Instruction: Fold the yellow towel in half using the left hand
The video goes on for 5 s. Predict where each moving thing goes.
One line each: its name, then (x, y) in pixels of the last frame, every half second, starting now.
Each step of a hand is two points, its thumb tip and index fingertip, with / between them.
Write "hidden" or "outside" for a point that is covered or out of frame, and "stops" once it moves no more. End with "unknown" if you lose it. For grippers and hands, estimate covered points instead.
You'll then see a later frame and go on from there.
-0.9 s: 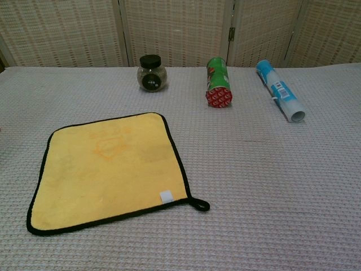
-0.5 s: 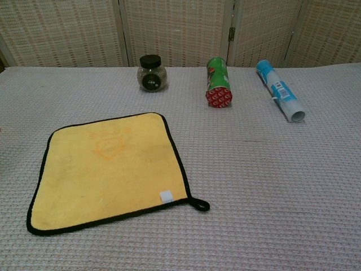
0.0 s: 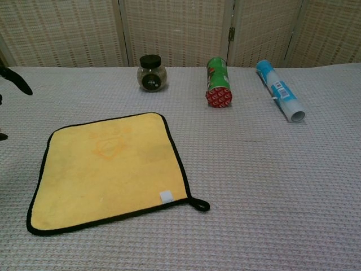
yellow towel with dark backing: (109, 172) (109, 172) (109, 172) (109, 172) (109, 172) (109, 172) (109, 172) (109, 171) (110, 170) (108, 180) (108, 185)
left robot hand: (7, 137)/(31, 94) (61, 110)/(71, 98) (87, 114)/(95, 106) (98, 112)/(104, 107) (100, 117)/(106, 112) (100, 121)/(105, 117) (100, 124)/(101, 119) (101, 123)/(101, 119) (103, 126)/(103, 122) (89, 162)/(89, 157) (90, 188)/(91, 183)

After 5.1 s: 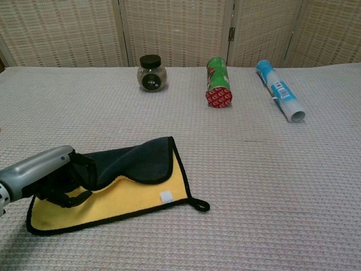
yellow towel with dark backing: (108, 186) (109, 187) (109, 189) (109, 190) (108, 190) (108, 190) (108, 190) (108, 190) (108, 190) stops
left robot hand: (91, 193)/(92, 187) (98, 204)/(99, 198) (98, 216)/(99, 209) (87, 213)/(98, 194) (62, 202)/(80, 177) (82, 210)/(103, 179) (121, 205)/(144, 174) (130, 202)/(157, 184) (136, 207)/(160, 194) (140, 217)/(167, 203) (137, 212)/(166, 191)

